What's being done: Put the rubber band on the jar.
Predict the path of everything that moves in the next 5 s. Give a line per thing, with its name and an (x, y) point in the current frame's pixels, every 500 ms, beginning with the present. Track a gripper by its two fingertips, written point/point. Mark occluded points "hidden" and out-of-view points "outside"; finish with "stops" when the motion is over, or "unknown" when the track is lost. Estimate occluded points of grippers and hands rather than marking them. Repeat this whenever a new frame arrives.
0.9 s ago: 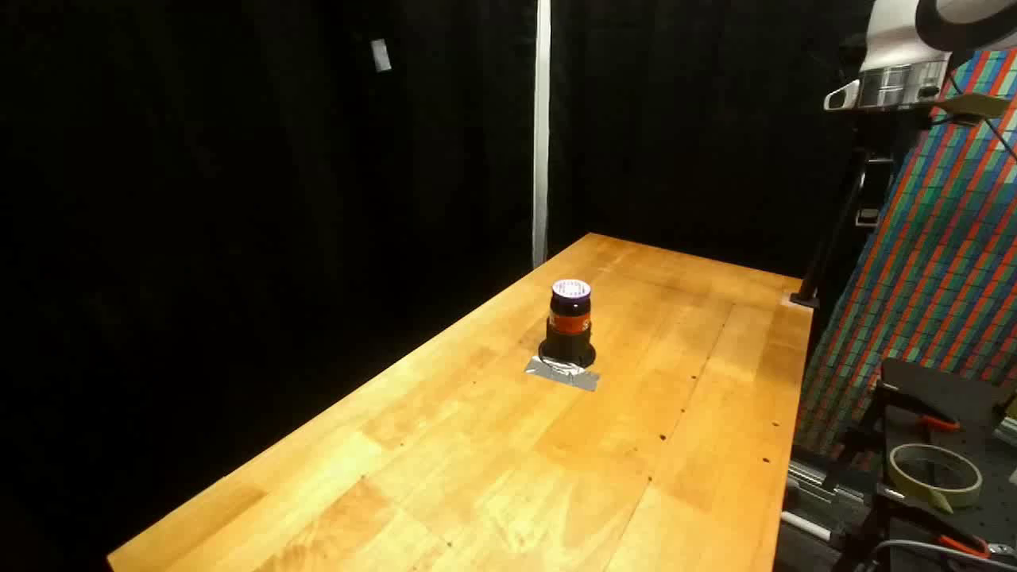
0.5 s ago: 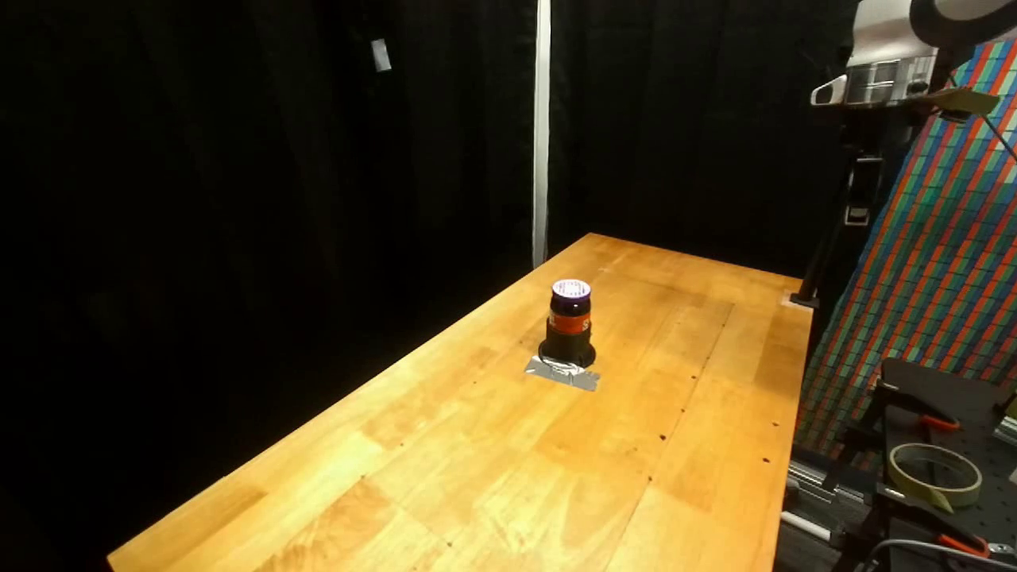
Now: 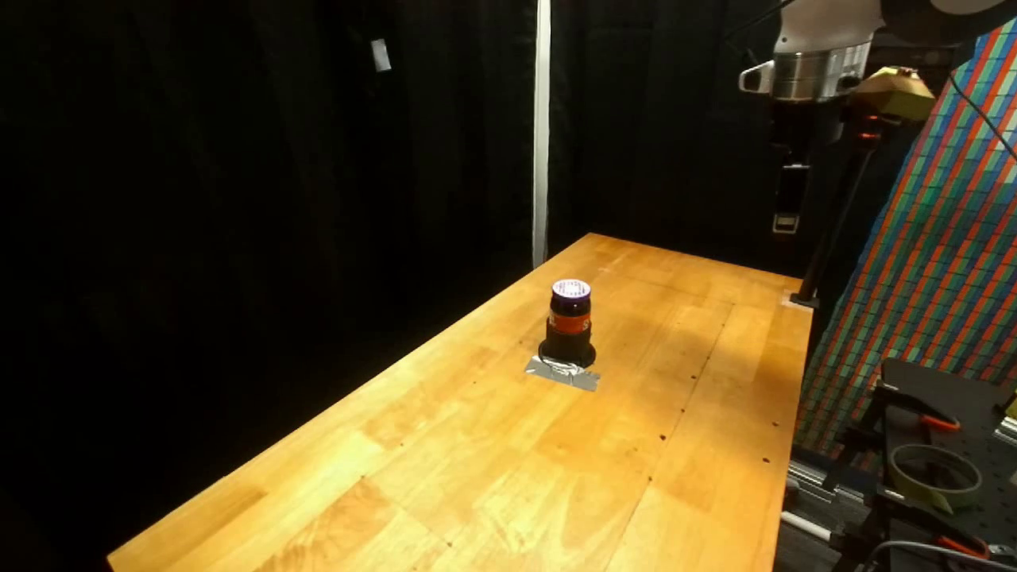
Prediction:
thin tan rubber band: (782, 224) (672, 240) (613, 257) (580, 272) (567, 283) (566, 291) (562, 291) (555, 294) (567, 300) (573, 300) (577, 303)
gripper: (786, 210)/(781, 237) (680, 225)/(665, 248) (618, 251)/(599, 272) (587, 261)/(570, 282) (573, 276)/(557, 298) (573, 287)/(557, 309) (571, 284)/(554, 306) (563, 282)/(544, 305) (578, 295)/(562, 318) (591, 291)/(576, 315) (604, 303)/(592, 319)

